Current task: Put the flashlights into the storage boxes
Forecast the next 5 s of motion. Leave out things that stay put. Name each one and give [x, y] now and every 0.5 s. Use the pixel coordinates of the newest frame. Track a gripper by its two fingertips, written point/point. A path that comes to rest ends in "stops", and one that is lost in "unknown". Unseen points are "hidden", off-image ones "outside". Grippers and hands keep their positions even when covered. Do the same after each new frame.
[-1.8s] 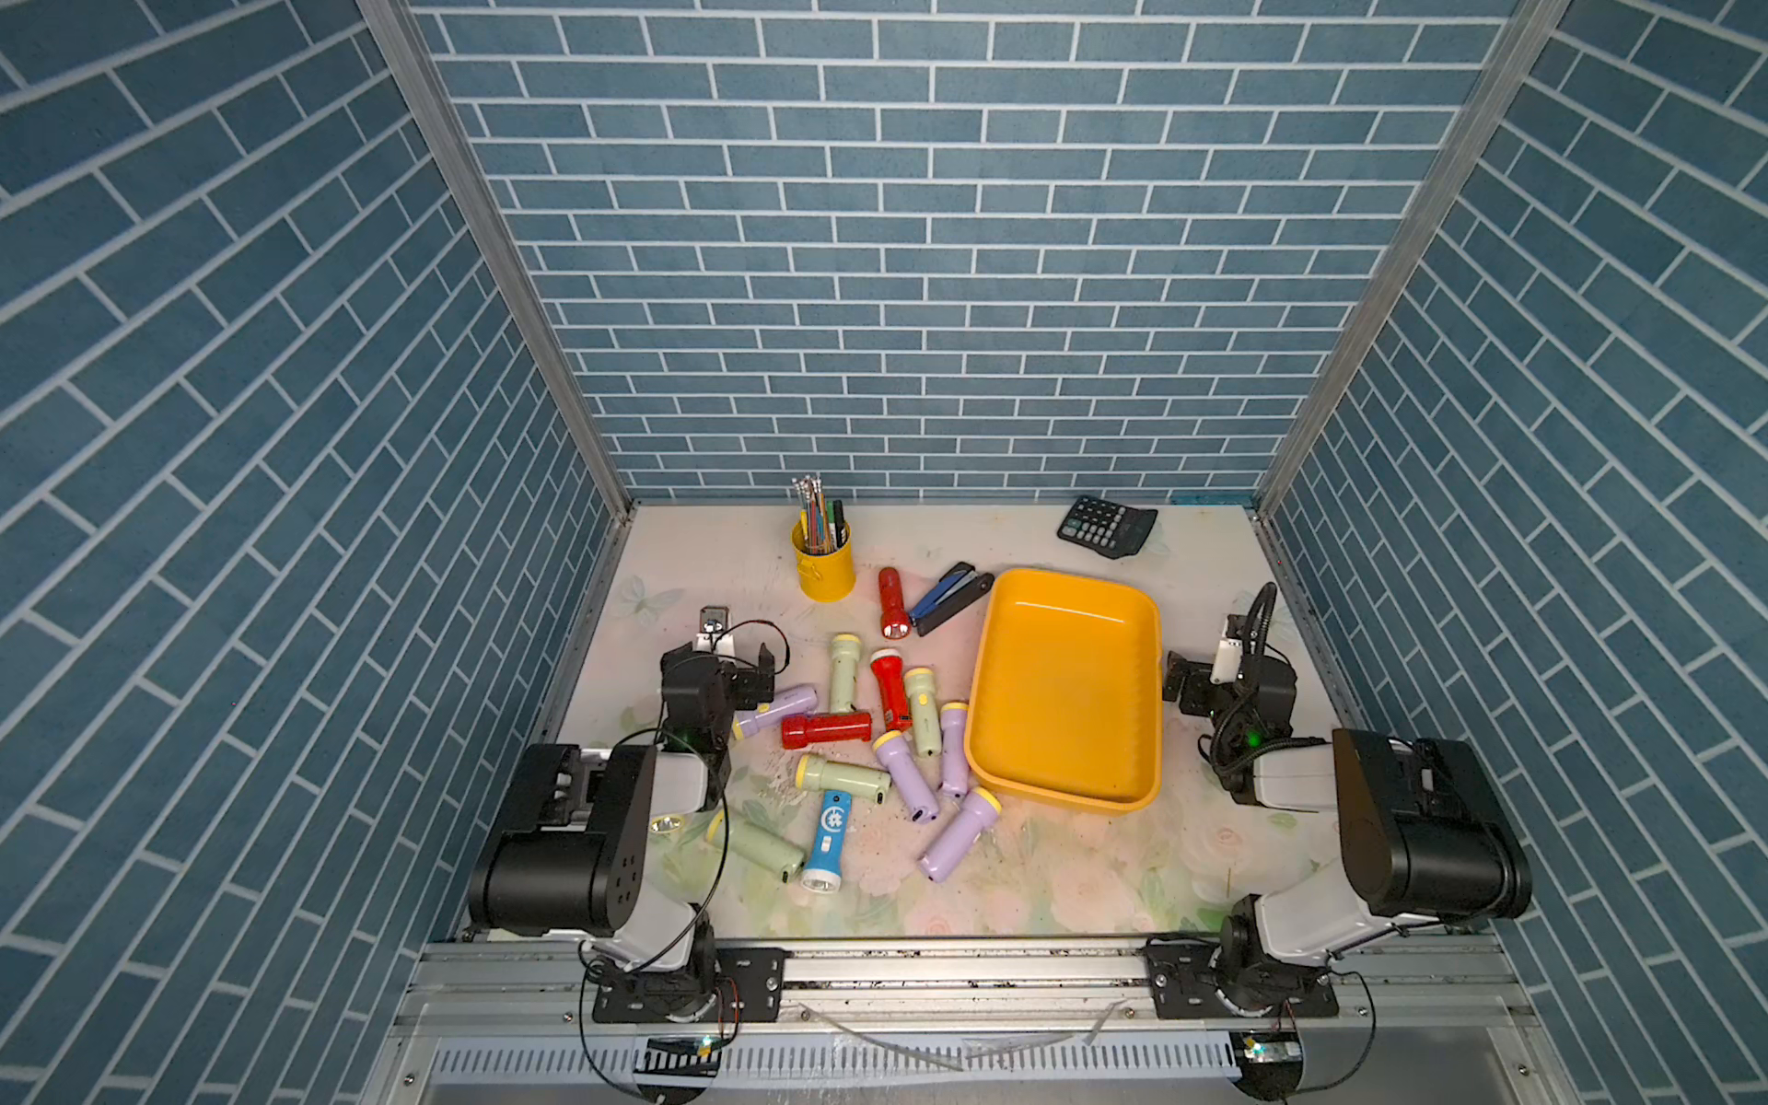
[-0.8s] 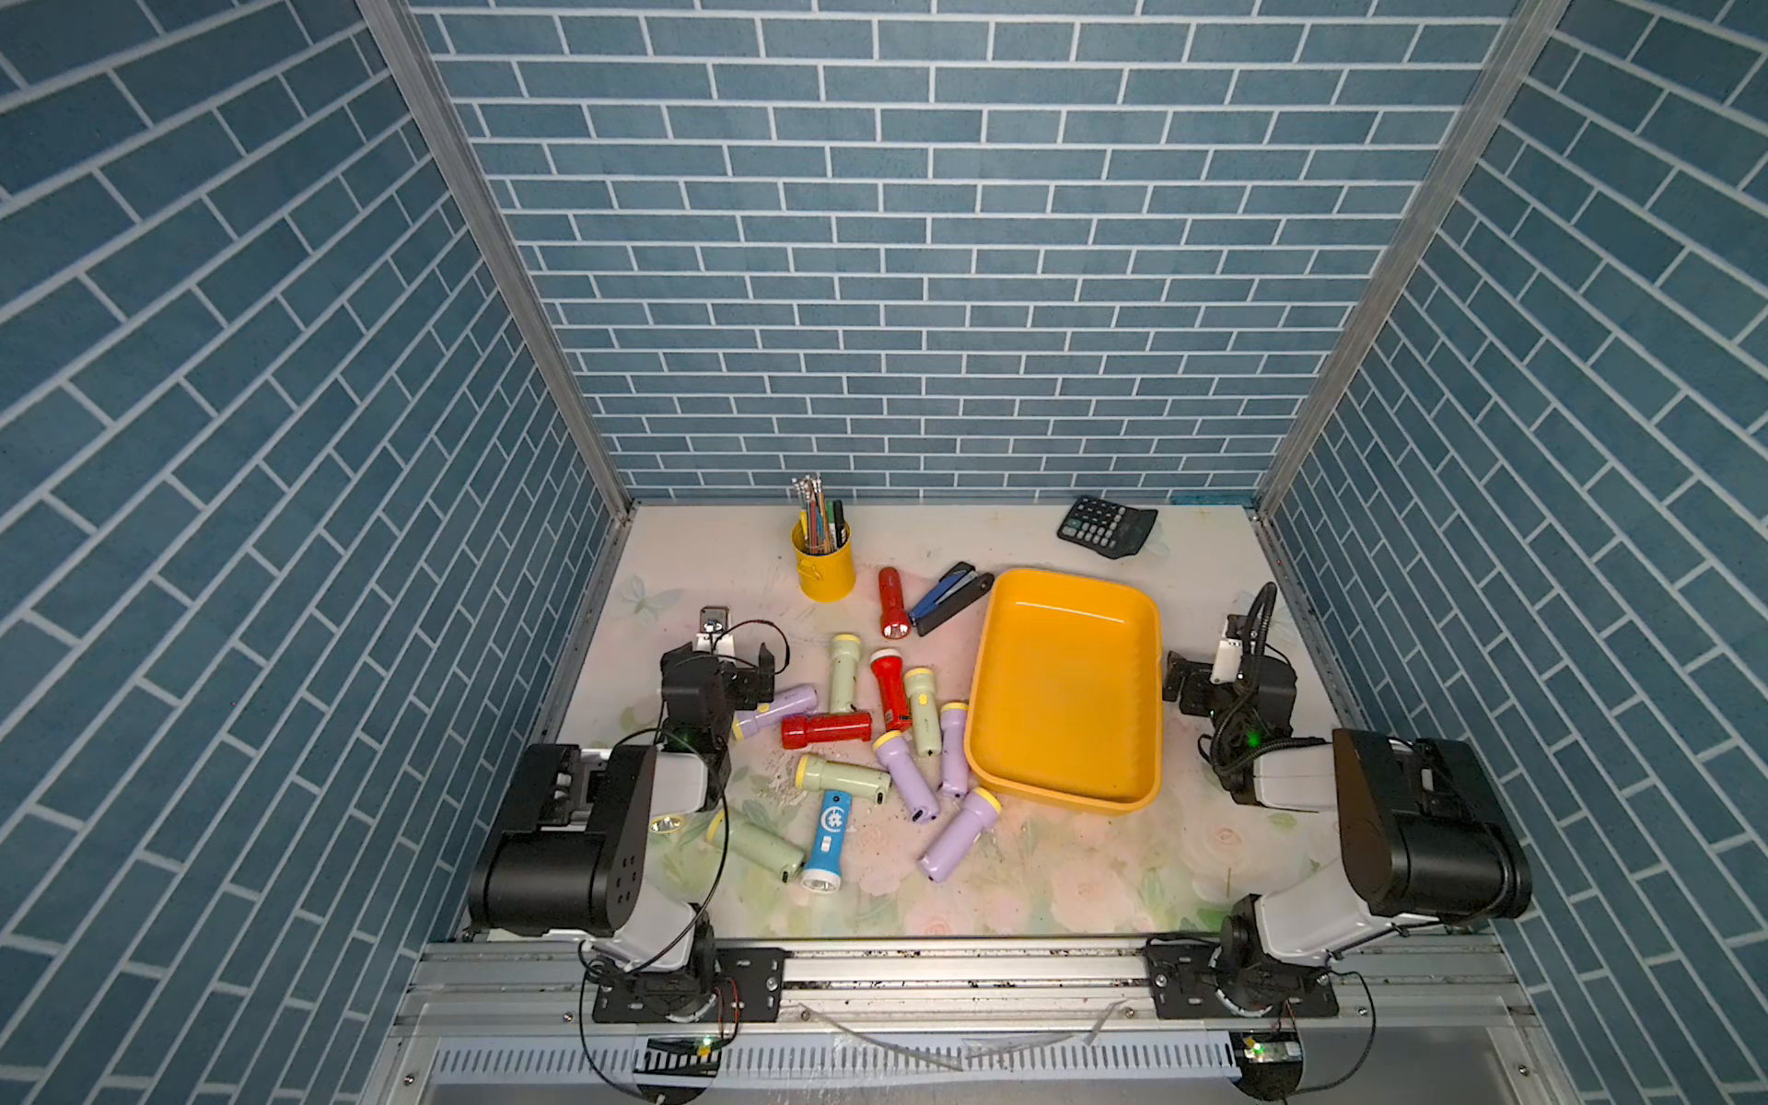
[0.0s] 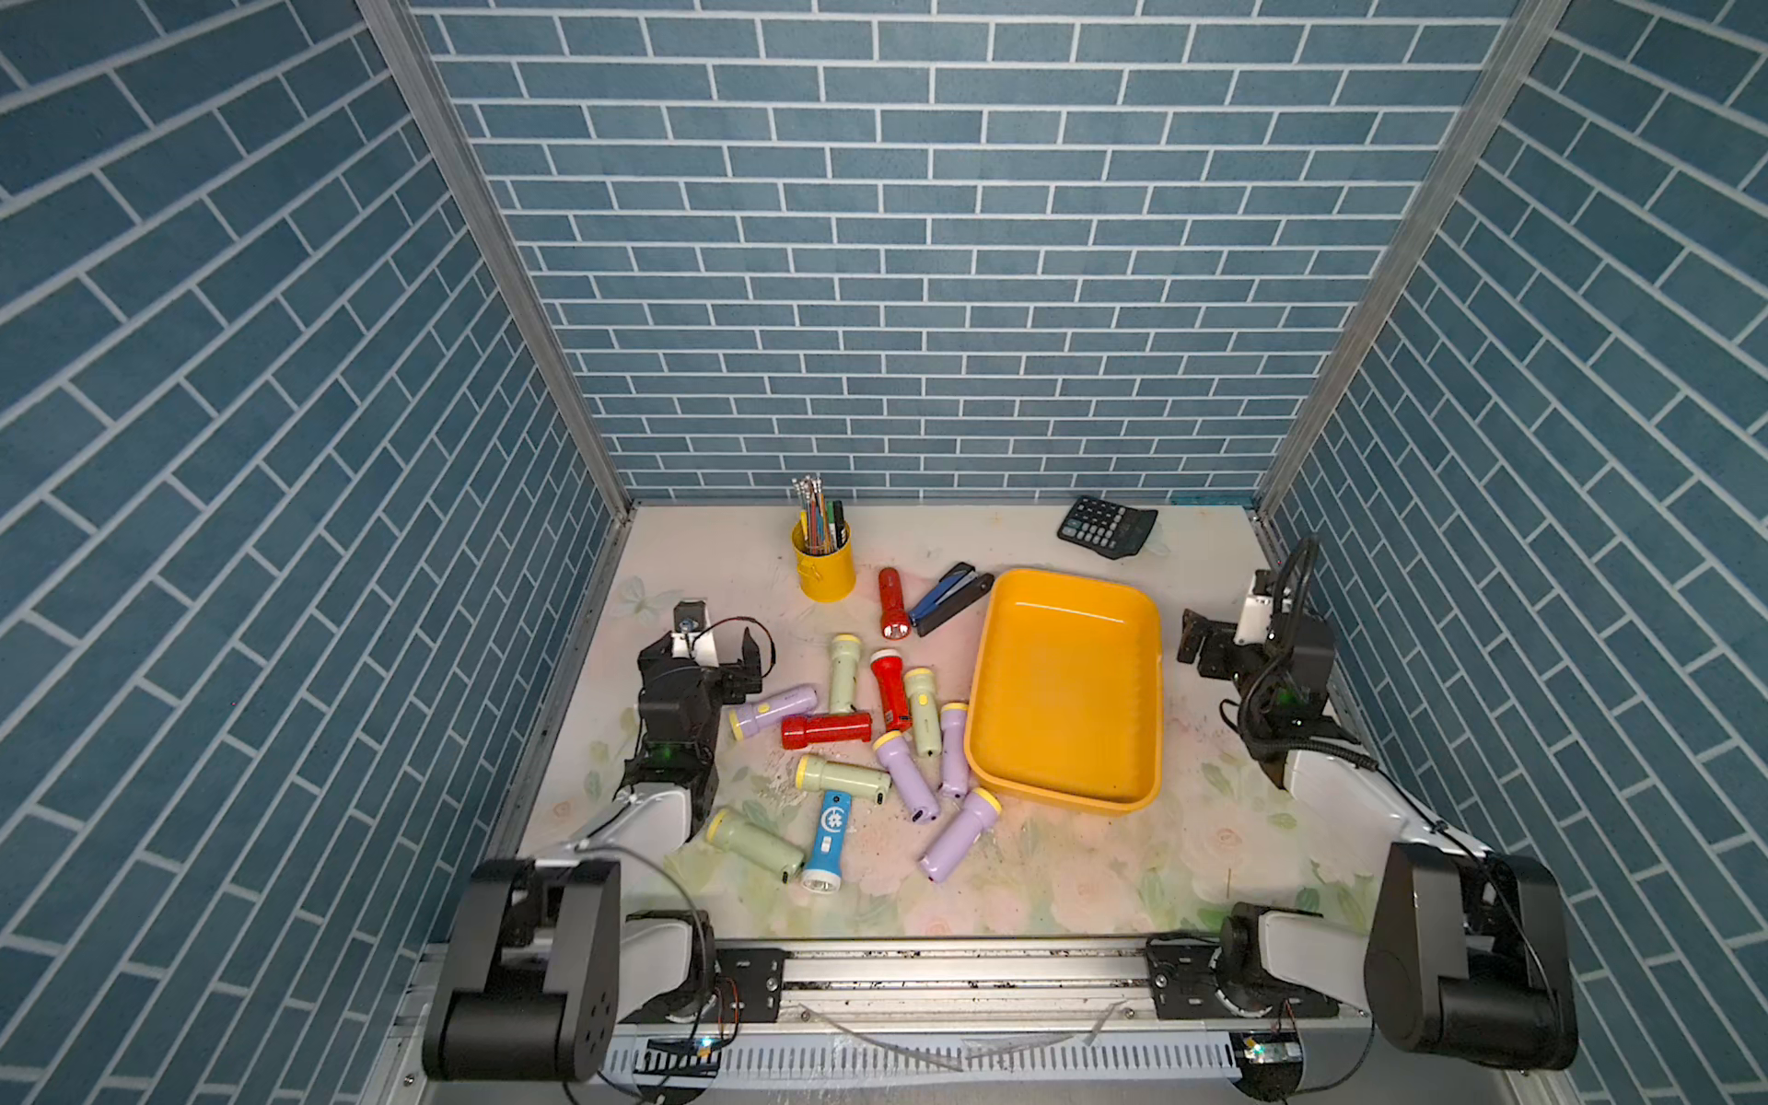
yellow storage tray: [1066, 688] [1066, 688] [1066, 688] [1086, 694] [1110, 702] stops
robot's left gripper: [675, 634]/[746, 632] [749, 587]/[806, 588] [829, 658]/[877, 663] [838, 659]/[885, 665] [827, 663]/[876, 670] [827, 658]/[873, 664] [805, 703]/[850, 706] [786, 711]/[831, 710] stops
robot's right gripper: [1187, 614]/[1255, 623] [1085, 614]/[1150, 613] [1032, 704]/[1093, 713] [1073, 734]/[1138, 750] [1117, 738]/[1185, 758] [1099, 694]/[1171, 701] [990, 698]/[1058, 687] [940, 735]/[991, 730] [939, 759]/[978, 757] [953, 769]/[987, 766] [956, 775]/[983, 773]

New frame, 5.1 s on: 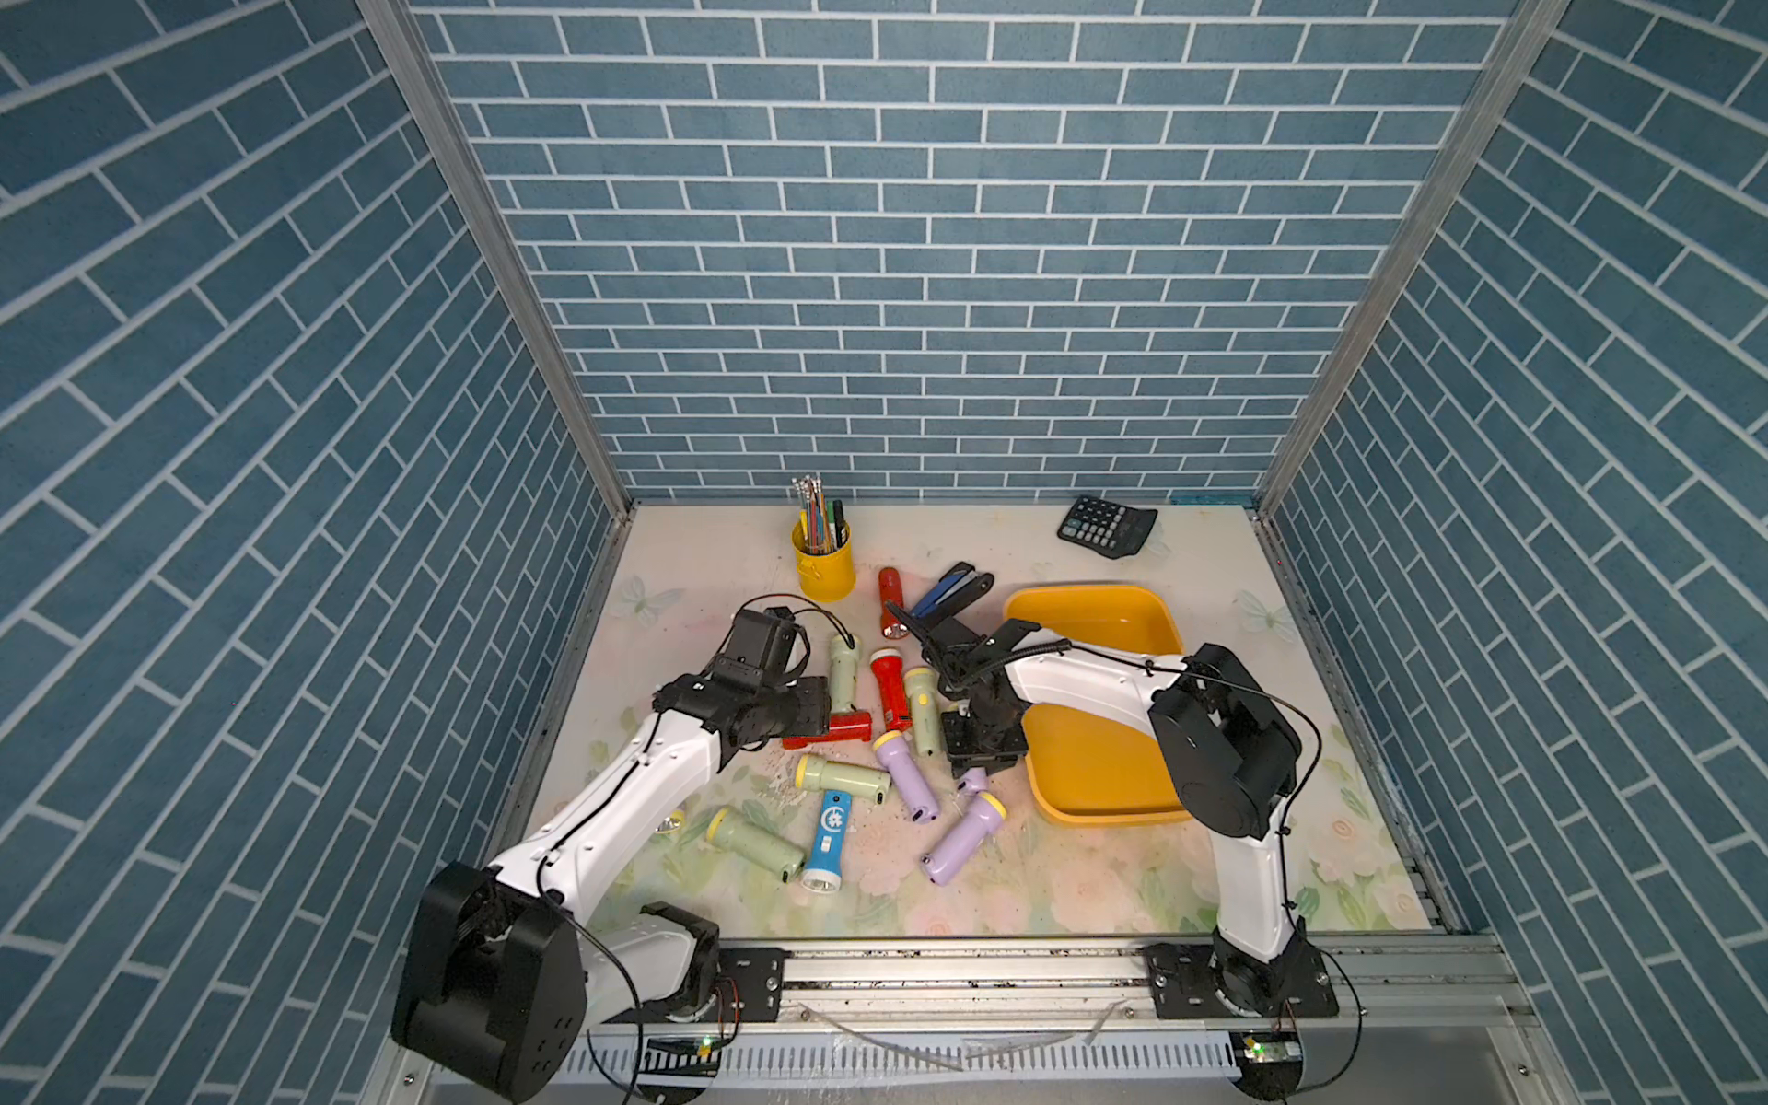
purple flashlight: [967, 749] [993, 689] [1028, 668] [1069, 671] [1050, 663] [1042, 646] [1036, 653] stops
robot's left gripper: [788, 706]/[829, 704] [807, 701]/[844, 700] [910, 695]/[943, 706] [932, 703]/[963, 715] [926, 700]/[959, 712] [932, 690]/[966, 702] stops
robot's right gripper: [956, 775]/[981, 774] [962, 744]/[987, 742] [1042, 681]/[1065, 680] [1055, 695]/[1077, 697] [1039, 684]/[1059, 688] [1029, 666]/[1046, 672] [1022, 667]/[1045, 675] [1028, 651]/[1051, 659] [1029, 634]/[1050, 643] stops

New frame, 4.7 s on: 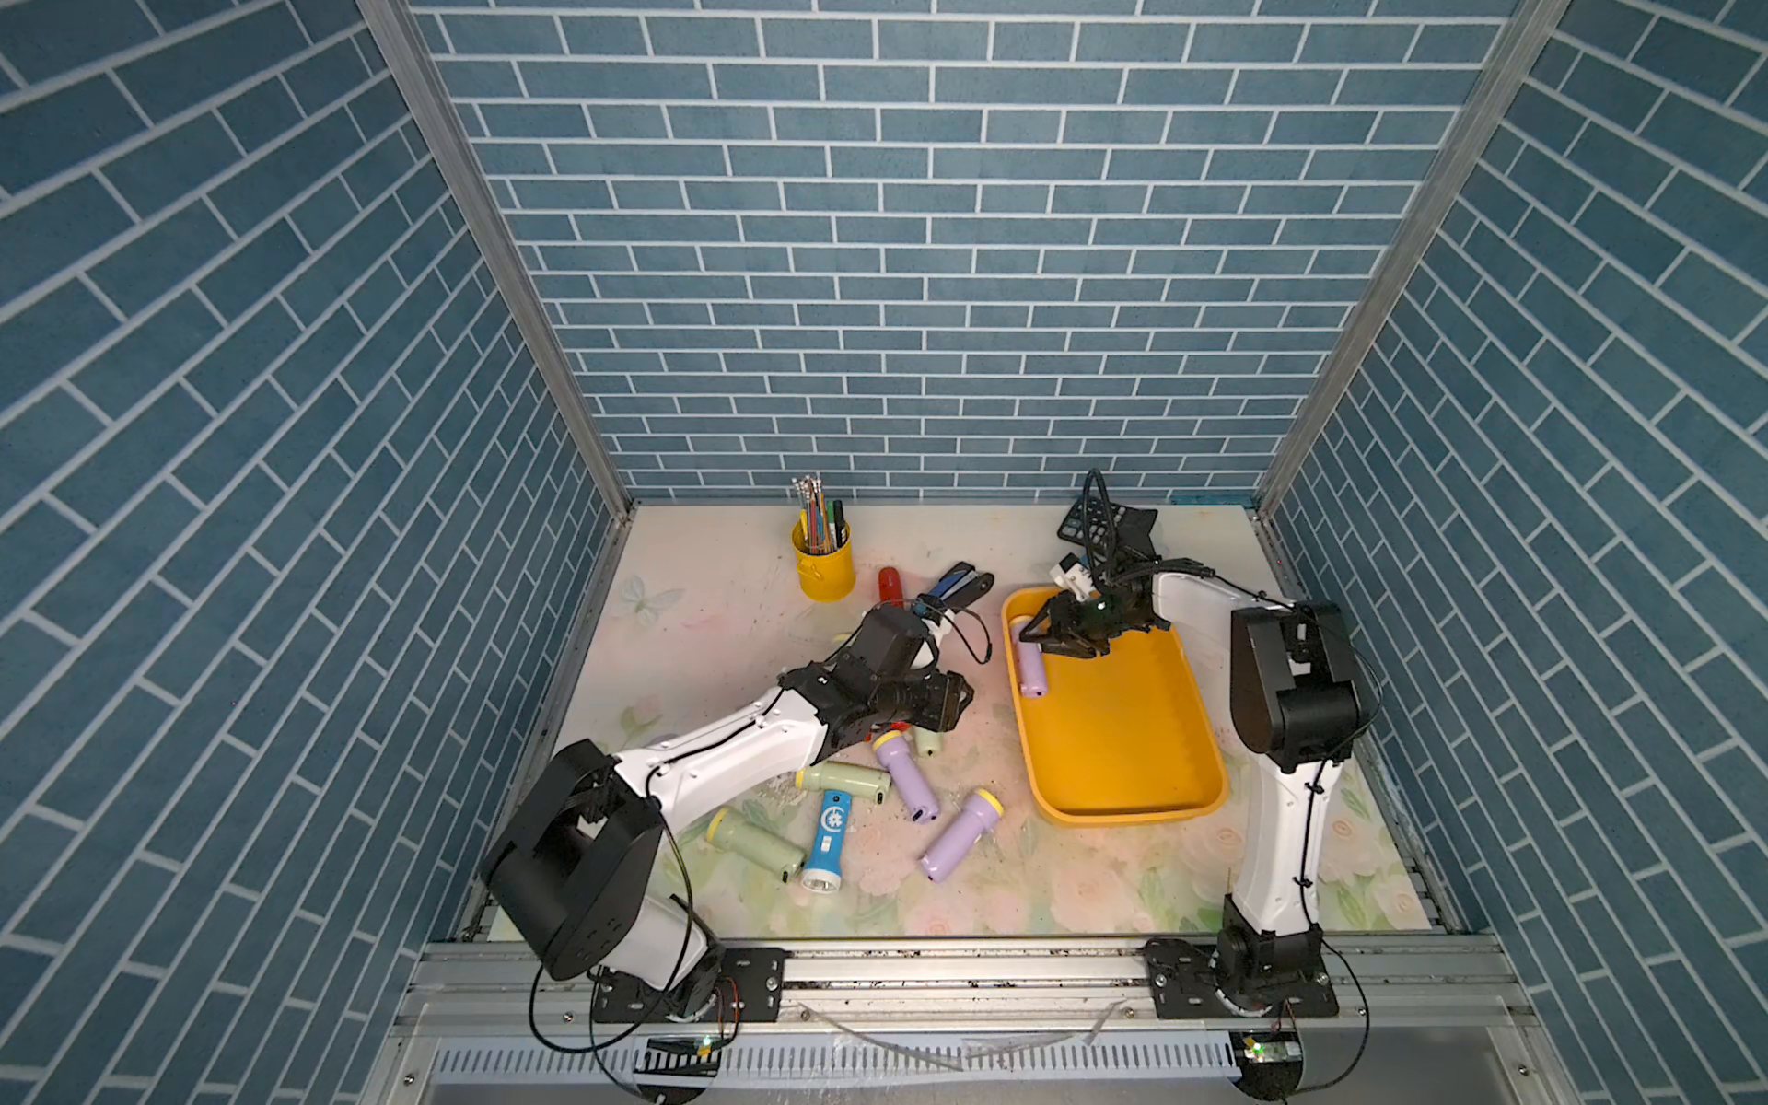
pale green flashlight: [923, 710] [923, 710] [923, 710] [923, 710] [923, 710] [923, 710] [931, 707] [937, 707] [944, 707] [956, 693] [1007, 654]
robot's left gripper: [938, 685]/[972, 695] [936, 683]/[971, 693] [924, 682]/[959, 692] [879, 685]/[918, 692] [812, 701]/[853, 702] [811, 701]/[852, 702] [799, 695]/[839, 694] [804, 684]/[843, 684] [806, 683]/[846, 684] [819, 677]/[855, 678] [874, 671]/[909, 677]
robot's right gripper: [1020, 638]/[1037, 648] [1029, 636]/[1049, 646] [1025, 620]/[1050, 623] [983, 670]/[1011, 668] [925, 718]/[956, 712] [916, 732]/[947, 725] [929, 727]/[960, 719] [918, 709]/[948, 702] [926, 713]/[949, 707] [941, 696]/[963, 694] [984, 648]/[1005, 651]

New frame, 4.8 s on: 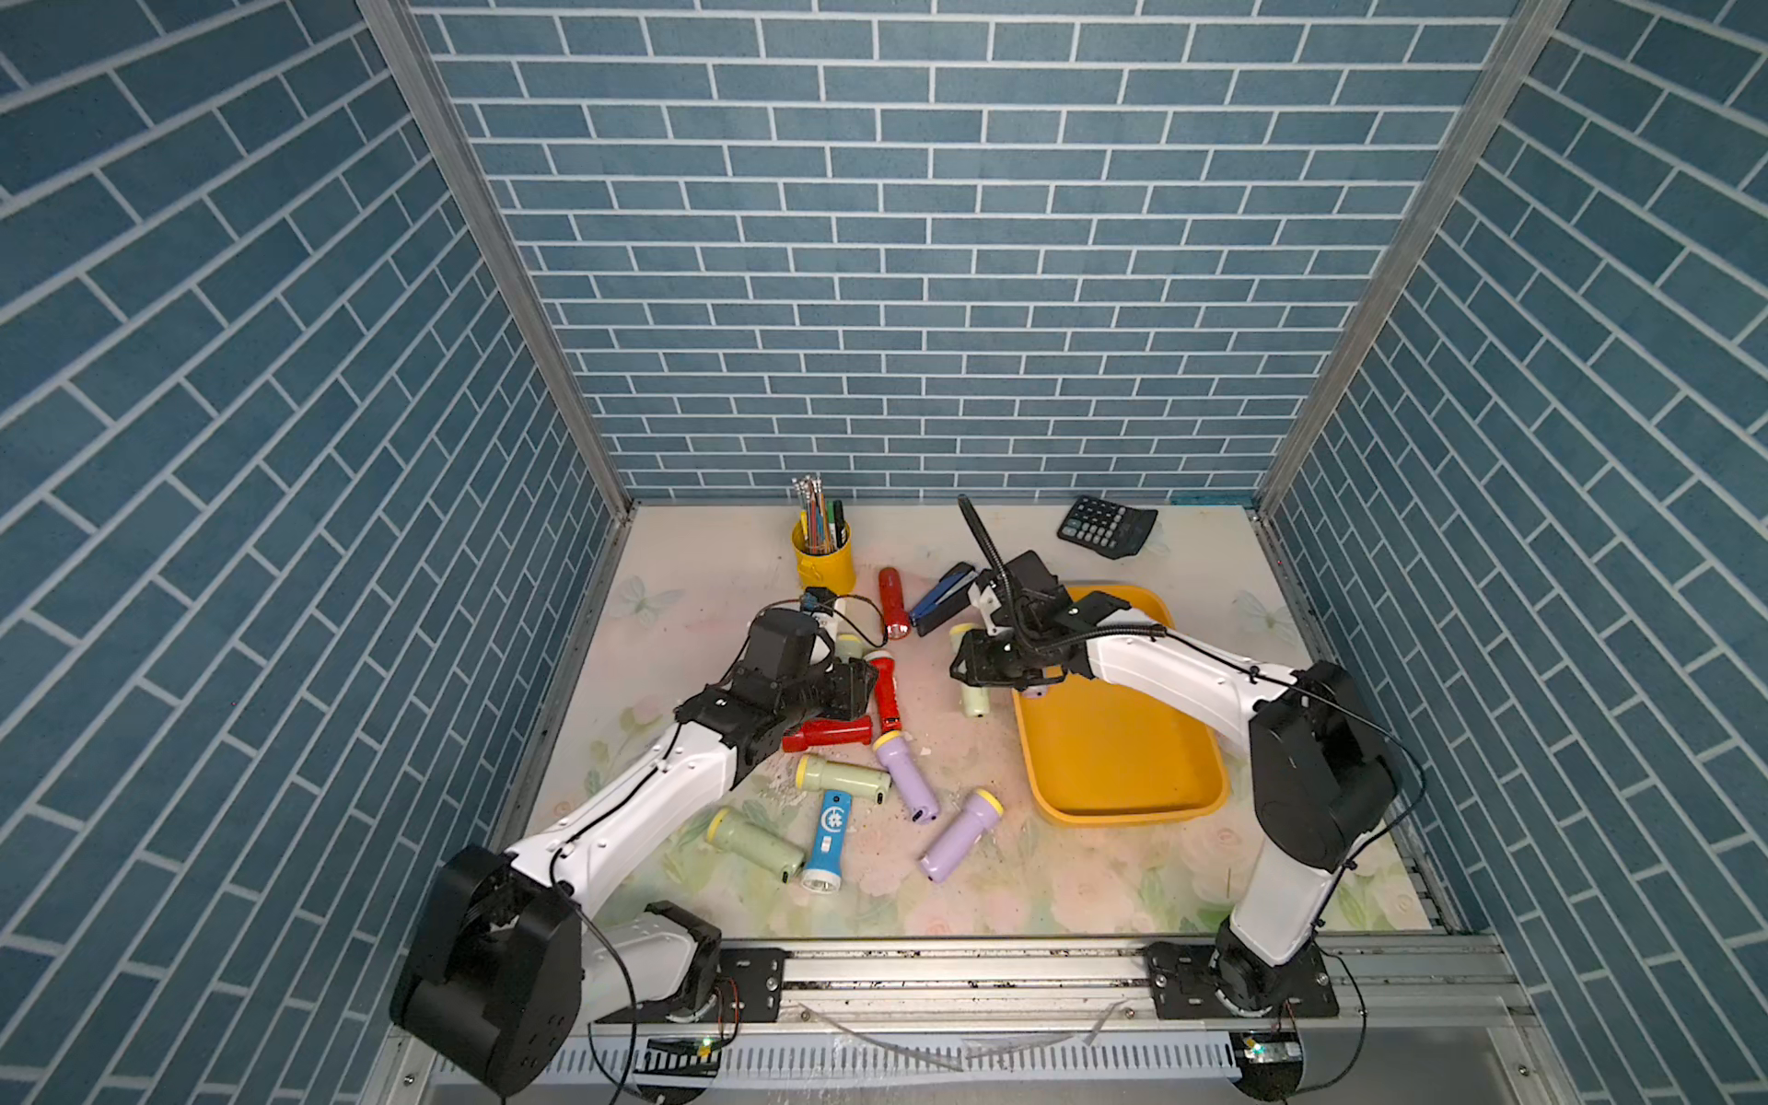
pale green flashlight: [970, 671] [1064, 627] [1068, 666] [1065, 667] [1059, 659] stops
robot's left gripper: [842, 669]/[877, 674] [927, 658]/[959, 667] [937, 655]/[969, 664] [935, 656]/[967, 664] [932, 655]/[965, 663] [931, 655]/[964, 663] [928, 657]/[961, 665] [926, 659]/[959, 667] [926, 658]/[959, 667] [923, 654]/[956, 662] [883, 681]/[919, 687]
robot's right gripper: [954, 670]/[976, 671] [1047, 626]/[1067, 633] [1056, 665]/[1076, 671] [1050, 668]/[1069, 673] [1046, 649]/[1070, 657] [1044, 647]/[1074, 657] [1054, 652]/[1078, 660] [1048, 651]/[1065, 658] [1043, 647]/[1066, 657] [1048, 634]/[1076, 645] [1005, 649]/[1039, 648]

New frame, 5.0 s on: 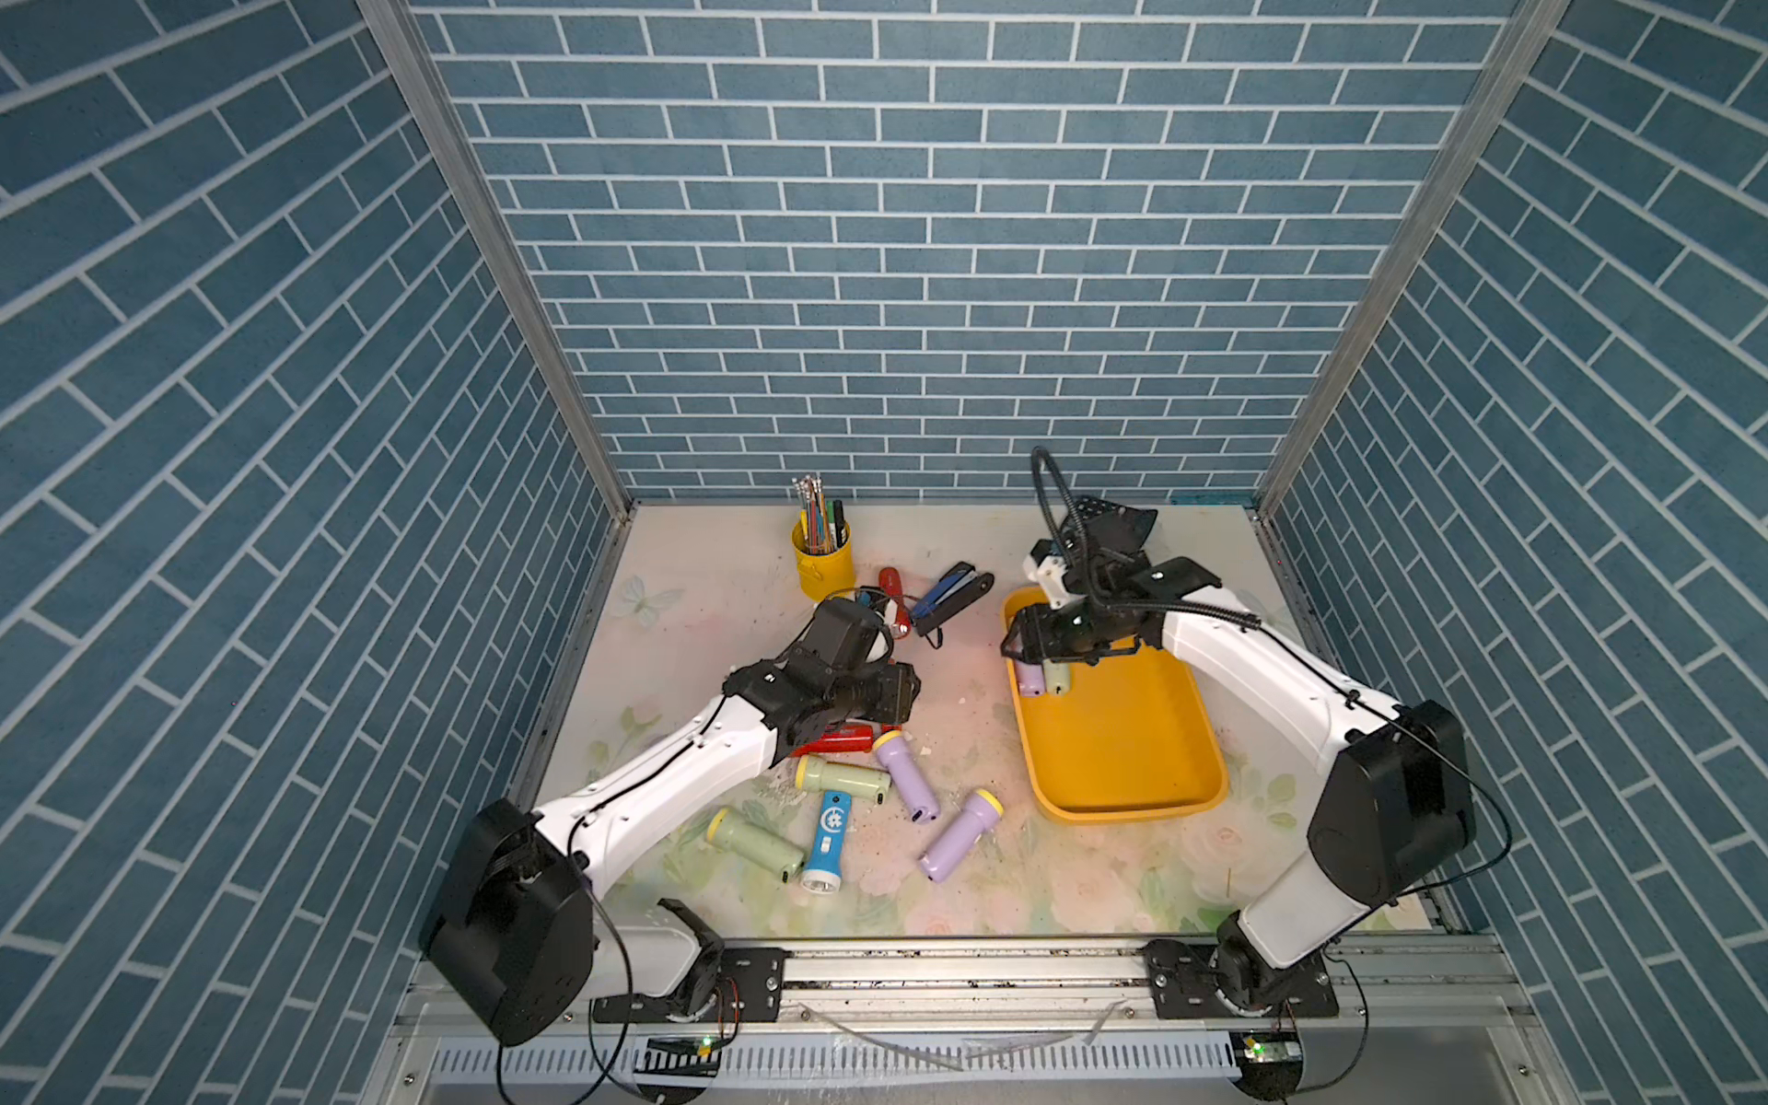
purple flashlight: [961, 834] [961, 834] [961, 834] [961, 834] [961, 834] [961, 834] [959, 776] [977, 707] [994, 682] [1003, 672] [1010, 671]
robot's left gripper: [883, 681]/[919, 687] [891, 791]/[924, 806] [919, 848]/[950, 872] [926, 853]/[955, 877] [922, 859]/[950, 883] [924, 859]/[948, 880] [930, 810]/[956, 826] [961, 732]/[986, 743] [980, 717]/[1004, 728] stops
robot's right gripper: [1005, 649]/[1038, 648] [1009, 723]/[1047, 726] [1049, 739]/[1089, 742] [1058, 742]/[1099, 744] [1061, 738]/[1102, 742] [1061, 732]/[1101, 736] [1056, 699]/[1093, 702] [1010, 681]/[1039, 682] [996, 678]/[1018, 684] stops

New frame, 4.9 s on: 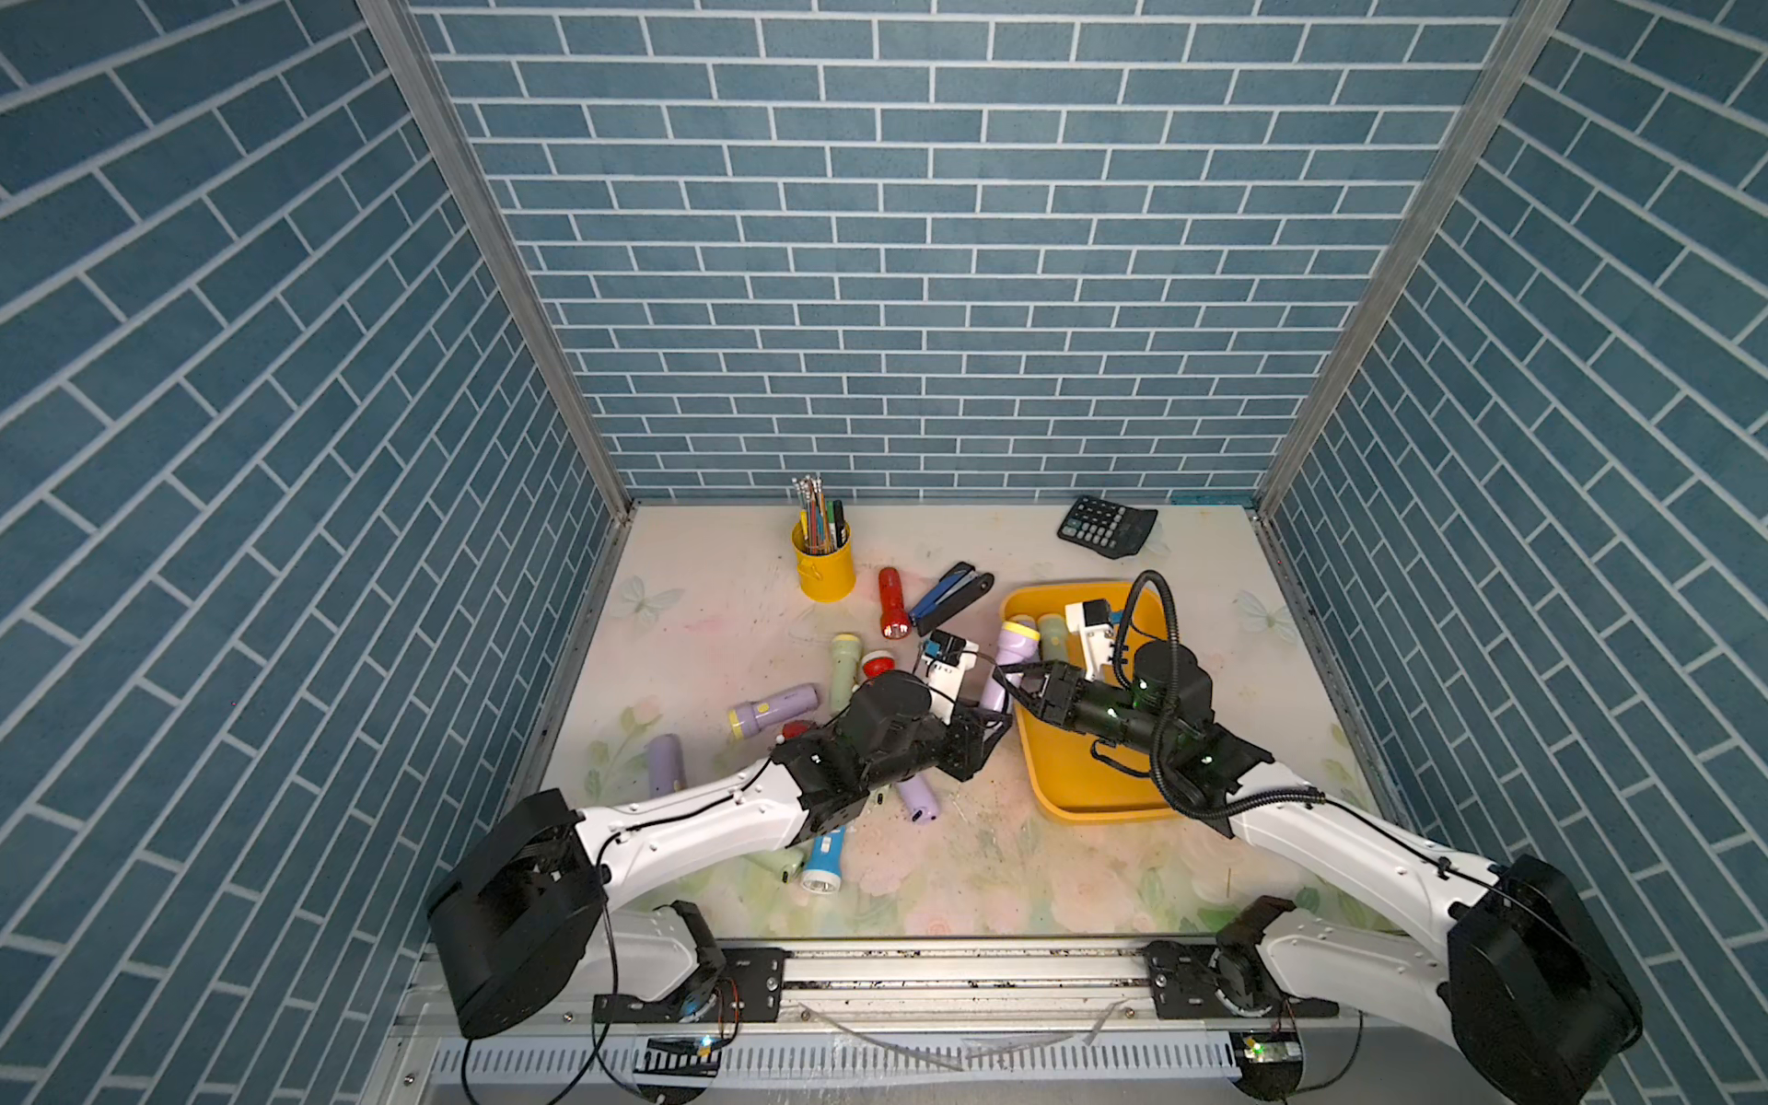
purple flashlight: [1005, 671] [1043, 669] [1085, 676] [1108, 678] [1099, 663] [1087, 651] [1081, 649] [1080, 649] [1080, 649] hidden hidden
robot's left gripper: [985, 708]/[1009, 719] [940, 700]/[994, 724] [917, 697]/[983, 723] [902, 697]/[969, 717] [893, 694]/[960, 709] [894, 693]/[960, 705] [893, 694]/[959, 706] [893, 696]/[959, 707] [890, 692]/[956, 701] [855, 721]/[922, 728] [806, 748]/[874, 744]
robot's right gripper: [996, 672]/[1006, 677] [1033, 680]/[1048, 684] [1074, 677]/[1094, 679] [1105, 682]/[1126, 686] [1087, 662]/[1106, 667] [1078, 648]/[1095, 655] [1069, 645]/[1092, 657] [1069, 639]/[1099, 653] [1084, 617]/[1118, 628] [1042, 659]/[1081, 658] [988, 706]/[1028, 701]

